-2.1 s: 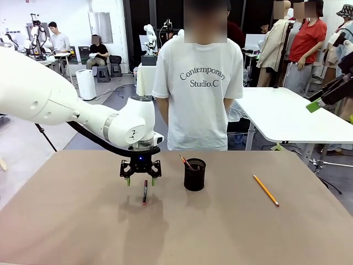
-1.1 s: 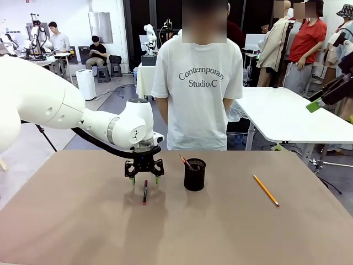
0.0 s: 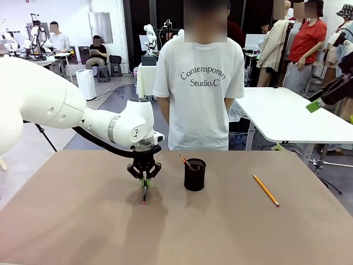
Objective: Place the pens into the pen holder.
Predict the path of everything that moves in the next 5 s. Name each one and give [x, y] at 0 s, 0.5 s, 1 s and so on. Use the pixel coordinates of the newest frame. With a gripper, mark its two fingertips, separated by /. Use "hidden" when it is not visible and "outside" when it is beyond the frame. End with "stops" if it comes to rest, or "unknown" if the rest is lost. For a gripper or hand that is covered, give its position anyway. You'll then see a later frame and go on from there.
black marker with pink ends: [145, 191] [143, 185] [141, 180] [141, 175] [141, 176] [142, 173] [143, 169] [145, 156] [152, 132] [164, 121] [167, 121]
robot's left gripper: [147, 185]/[144, 185] [148, 184]/[145, 184] [145, 174]/[143, 175] [148, 166]/[146, 166] [149, 166]/[147, 166] [150, 166]/[148, 166] [150, 166]/[148, 166] [151, 147]/[151, 147] [156, 115]/[157, 114] [169, 111]/[169, 109] [169, 111]/[169, 110]

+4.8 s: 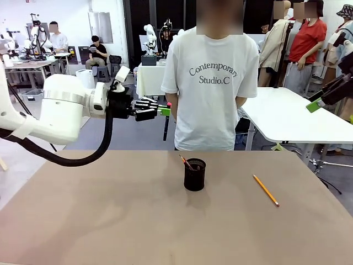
black marker with pink ends: [167, 121] [167, 121] [188, 126] [201, 133] [203, 141] [202, 148] [199, 166] [198, 176] stops
robot's left gripper: [169, 112]/[169, 110] [170, 112]/[170, 110] [185, 114]/[185, 112] [206, 126]/[206, 124] [204, 133]/[204, 131] [203, 139]/[203, 137] [201, 142]/[202, 134] [198, 142]/[199, 130] [198, 143]/[200, 130] [190, 138]/[193, 127] [160, 131]/[162, 121]

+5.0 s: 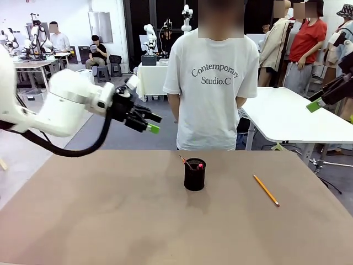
robot's left gripper: [160, 131]/[162, 121] [135, 123]/[136, 112] [112, 120]/[112, 110] [107, 119]/[107, 108] stops
robot's right gripper: [311, 103]/[309, 109] [311, 103]/[309, 109] [311, 103]/[309, 109] [311, 103]/[309, 109] [311, 103]/[309, 109] [311, 103]/[309, 109] [286, 116]/[280, 123] [277, 135]/[264, 144] [282, 143]/[266, 151] [281, 151]/[264, 158] [276, 166]/[257, 171]

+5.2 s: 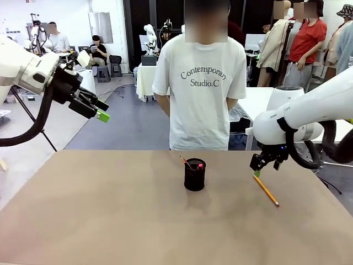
yellow pencil: [266, 191] [266, 191] [266, 191] [266, 191] [268, 191] [270, 190] [265, 185] [257, 169] [249, 151] [242, 133] [240, 131]
robot's right gripper: [275, 170]/[257, 176] [273, 175]/[254, 180] [270, 176]/[252, 180] [270, 179]/[252, 182] [265, 179]/[255, 181] [261, 180]/[259, 180] [257, 177]/[255, 177] [245, 152]/[244, 152] [240, 135]/[240, 134] [238, 117]/[238, 117] [236, 114]/[236, 114]

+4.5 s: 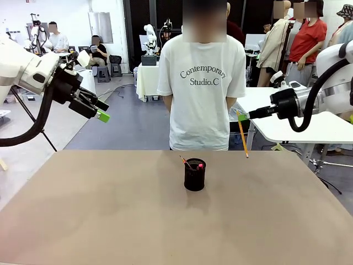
yellow pencil: [242, 133] [240, 131] [230, 130] [212, 132] [202, 139] [196, 147] [192, 153] [193, 155] [194, 156] [194, 160] [194, 163]
robot's right gripper: [238, 117]/[238, 117] [236, 114]/[236, 114] [231, 111]/[231, 111] [210, 117]/[210, 118] [202, 125]/[202, 125] [195, 132]/[195, 133] [191, 141]/[192, 142] [193, 142]/[194, 143] [193, 143]/[193, 144] [193, 143]/[194, 145] [196, 141]/[199, 148]

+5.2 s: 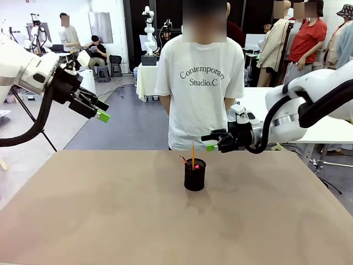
robot's right gripper: [202, 138]/[206, 147] [216, 130]/[220, 138] [216, 131]/[220, 139] [219, 133]/[224, 141] [238, 118]/[243, 126] [257, 98]/[260, 106] [263, 91]/[269, 97] stops

